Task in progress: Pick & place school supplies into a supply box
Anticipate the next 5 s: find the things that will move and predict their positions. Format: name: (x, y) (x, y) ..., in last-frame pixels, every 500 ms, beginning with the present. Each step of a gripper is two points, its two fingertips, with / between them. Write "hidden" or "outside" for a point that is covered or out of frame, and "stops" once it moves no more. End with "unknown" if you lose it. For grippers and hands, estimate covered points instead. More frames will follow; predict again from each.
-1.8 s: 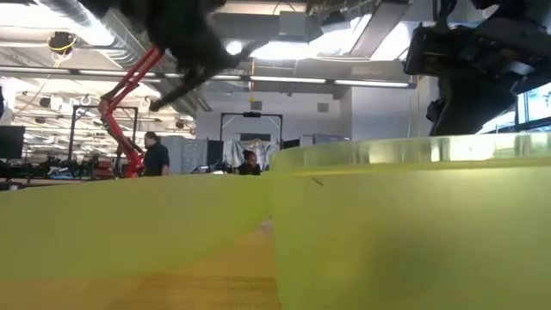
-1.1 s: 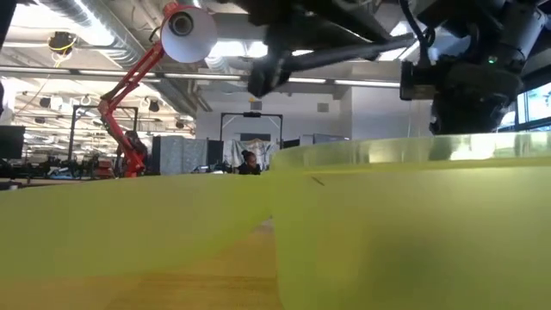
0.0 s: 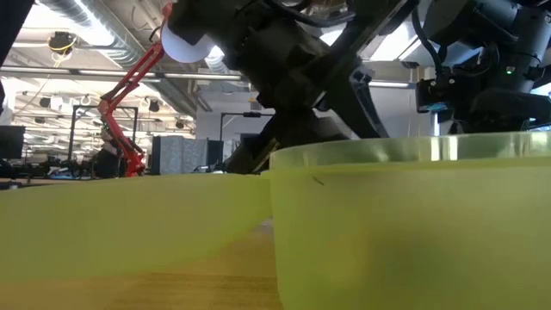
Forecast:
translucent green supply box with hinged lid: (327, 228) (329, 228) (330, 227) (331, 227) (331, 227) (331, 227) (331, 227) (331, 227) (331, 227) (328, 224) (323, 217)
robot's left gripper: (391, 178)/(398, 173) (397, 174)/(417, 156) (314, 106)/(327, 94) (223, 80)/(229, 78) (212, 101)/(216, 93) (212, 105)/(215, 97) stops
robot's right gripper: (459, 195)/(455, 193) (456, 194)/(453, 193) (453, 186)/(449, 191) (467, 190)/(463, 196) (469, 221)/(465, 221) (467, 240)/(463, 237) (453, 238)/(446, 235) (454, 239)/(442, 233) (440, 235)/(423, 226) (463, 246)/(447, 239) (455, 246)/(449, 243)

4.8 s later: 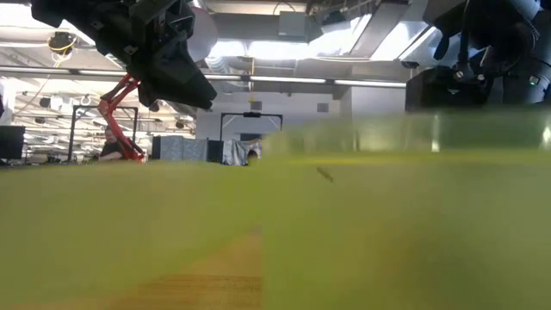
translucent green supply box with hinged lid: (324, 220) (322, 213) (320, 206) stops
robot's left gripper: (212, 105)/(215, 97) (212, 105)/(215, 97) (212, 105)/(215, 97) (211, 104)/(213, 97) (209, 103)/(210, 94) (208, 102)/(208, 93) (207, 101)/(205, 93) (214, 92)/(212, 83) (219, 82)/(216, 70) (221, 95)/(214, 76) (230, 166)/(229, 162)
robot's right gripper: (458, 247)/(452, 244) (453, 236)/(449, 234) (440, 200)/(437, 199) (464, 109)/(454, 109) (484, 147)/(468, 145) (483, 207)/(467, 203) (491, 206)/(456, 199) (500, 100)/(464, 106) (447, 108)/(425, 114) (435, 100)/(418, 108) (415, 117)/(403, 123)

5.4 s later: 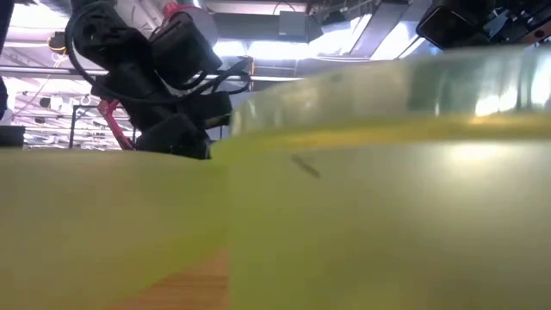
robot's left gripper: (227, 207)/(225, 208) (225, 214)/(221, 216) (225, 211)/(225, 212) (259, 147)/(258, 146) (290, 43)/(287, 41) (354, 41)/(351, 40) (378, 149)/(374, 151) (377, 160)/(368, 164) (382, 158)/(365, 165) (336, 97)/(329, 99) (276, 108)/(274, 106)
robot's right gripper: (416, 119)/(404, 125) (418, 123)/(406, 129) (420, 128)/(408, 133) (421, 128)/(408, 134) (420, 139)/(409, 143) (407, 141)/(399, 143) (407, 141)/(399, 143) (407, 141)/(399, 143) (407, 141)/(399, 143) (384, 141)/(384, 147) (388, 139)/(393, 142)

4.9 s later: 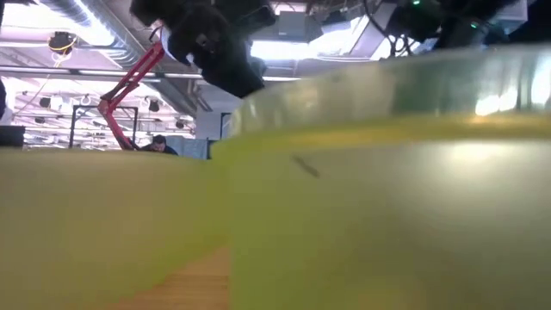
robot's left gripper: (278, 111)/(276, 109) (259, 125)/(258, 122) stops
robot's right gripper: (383, 143)/(387, 147) (377, 132)/(383, 135) (380, 129)/(389, 133) (381, 168)/(391, 171) (384, 192)/(395, 194) (386, 203)/(398, 204) (393, 209)/(404, 209) (394, 206)/(403, 203) (378, 204)/(387, 203) (363, 204)/(372, 204) (376, 217)/(383, 215)

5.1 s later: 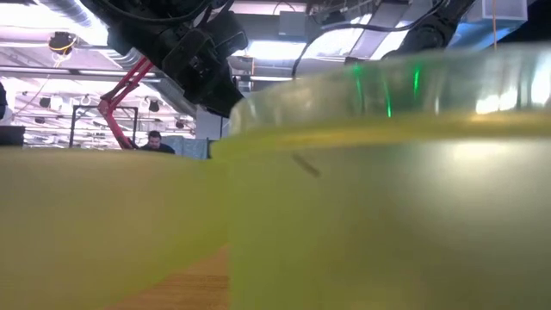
translucent green supply box with hinged lid: (319, 202) (319, 202) (319, 202) (319, 202) (319, 202) (319, 202) (319, 202) (319, 202) (321, 206) (325, 212) (330, 219)
robot's left gripper: (260, 124)/(259, 121) (260, 124)/(259, 121) (260, 124)/(259, 121) (255, 129)/(254, 127) (252, 132)/(254, 127) (254, 117)/(253, 108) (257, 111)/(256, 102) (231, 74)/(225, 62) (109, 104)/(106, 101) outside (14, 154)/(1, 149)
robot's right gripper: (377, 216)/(383, 214) (380, 211)/(383, 210) (375, 188)/(378, 188) (385, 135)/(381, 140) (463, 85)/(445, 89) (471, 172)/(450, 171) (472, 183)/(439, 182) (488, 194)/(437, 194) (431, 194)/(398, 196) (393, 190)/(369, 193) (379, 176)/(357, 180)

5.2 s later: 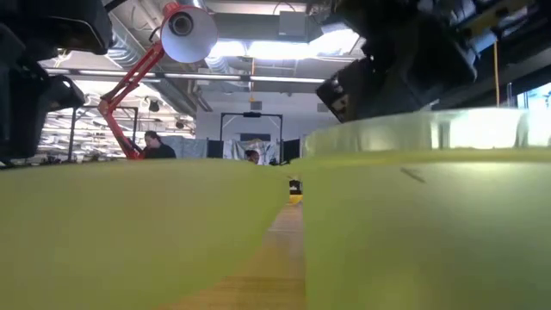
tan rubber band: hidden hidden hidden hidden hidden hidden hidden hidden hidden (183, 60) (287, 53)
robot's left gripper: (28, 156)/outside (33, 156)/outside outside outside outside outside outside outside outside (231, 18)/(229, 18) outside
robot's right gripper: (371, 134)/(347, 144) (387, 139)/(360, 149) (390, 143)/(364, 153) (381, 147)/(357, 155) (383, 148)/(359, 156) (384, 148)/(359, 156) (390, 153)/(366, 161) (396, 73)/(371, 87) (422, 46)/(394, 62) (470, 53)/(438, 71) (444, 88)/(422, 102)

